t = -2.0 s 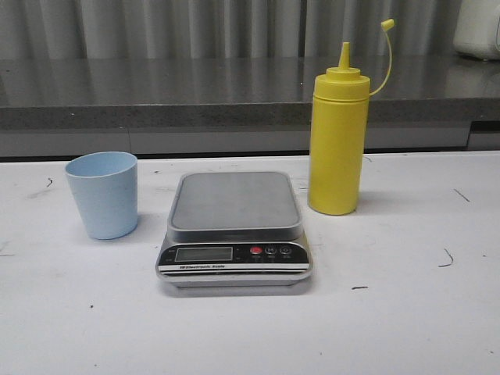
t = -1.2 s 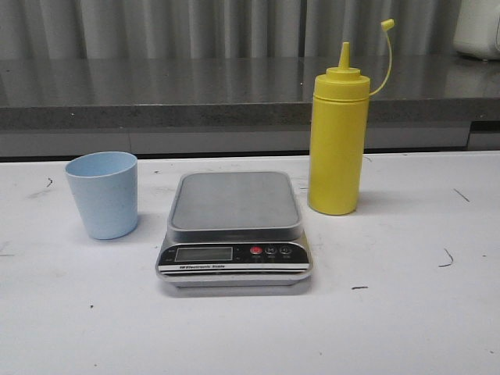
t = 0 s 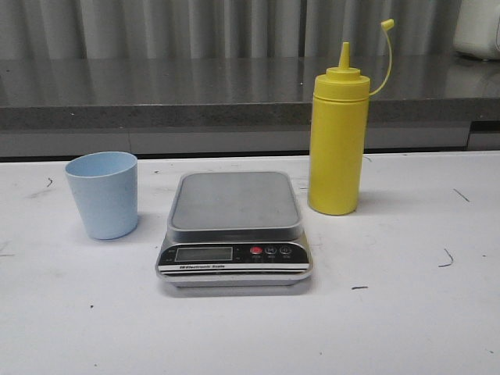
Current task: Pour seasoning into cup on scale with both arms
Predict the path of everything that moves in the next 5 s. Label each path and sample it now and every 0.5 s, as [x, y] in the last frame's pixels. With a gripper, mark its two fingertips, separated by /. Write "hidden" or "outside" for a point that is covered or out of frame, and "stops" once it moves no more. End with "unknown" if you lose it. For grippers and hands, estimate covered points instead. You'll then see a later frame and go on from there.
light blue cup: [104, 195] [104, 195] [104, 195] [104, 195] [104, 195] [104, 195] [104, 195] [104, 195] [104, 195] [109, 188] [148, 159]
robot's left gripper: outside outside outside outside outside outside outside [25, 150]/[70, 153] [59, 176]/[97, 178] [75, 179]/[78, 179] [126, 134]/[128, 134]

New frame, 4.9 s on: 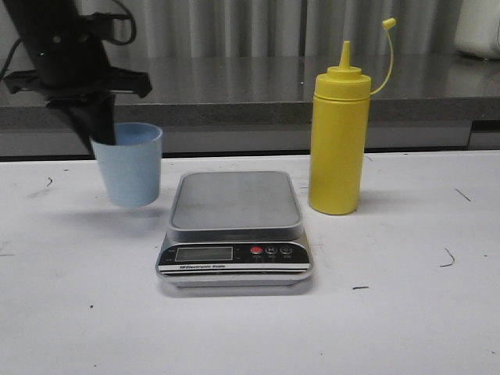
light blue cup: [130, 164] [212, 139] [230, 152] [228, 156] stops
robot's left gripper: [103, 150]/[105, 150] [192, 106]/[193, 106] [200, 138]/[202, 138] [197, 141]/[199, 141] [185, 137]/[214, 138] [138, 19]/[171, 20] outside outside stops

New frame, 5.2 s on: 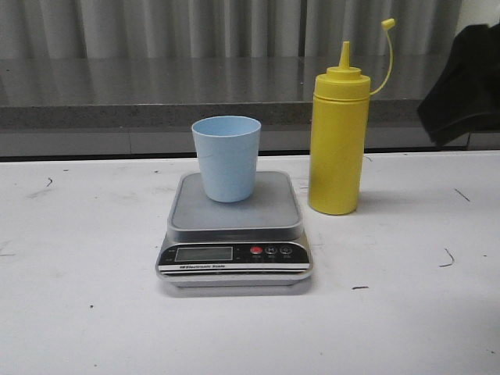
yellow squeeze bottle: [338, 139] [338, 139] [338, 139] [338, 139] [341, 135] [346, 125] [351, 115] [341, 92] [335, 74] [331, 70] [311, 63]
robot's right gripper: [437, 112]/outside [373, 154]/[431, 141] [342, 146]/[396, 140] [317, 149]/[365, 145] [302, 157]/[347, 153] [308, 156]/[344, 154] [327, 143]/[360, 121] [339, 122]/[357, 88] [338, 108]/[340, 71] [347, 89]/[335, 52] [326, 75]/[307, 39]

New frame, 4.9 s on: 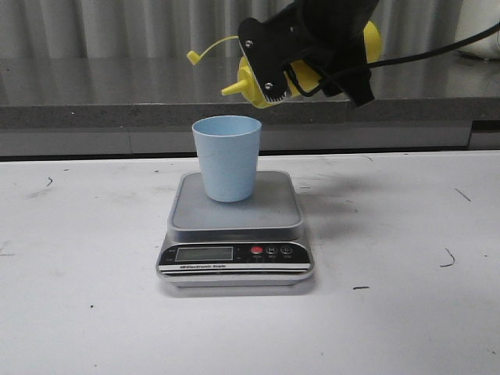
yellow squeeze bottle: [307, 64] [324, 58] [340, 52] [402, 73] [405, 117] [384, 137] [376, 140] [373, 141] stops
robot's right gripper: [325, 77]/[306, 41] [326, 76]/[311, 38] [334, 82]/[345, 42] [399, 91]/[434, 70] [365, 140]/[401, 135] [350, 152]/[385, 150] [334, 159]/[367, 153] [332, 157]/[370, 150] [357, 155]/[399, 146] [493, 171]/outside outside

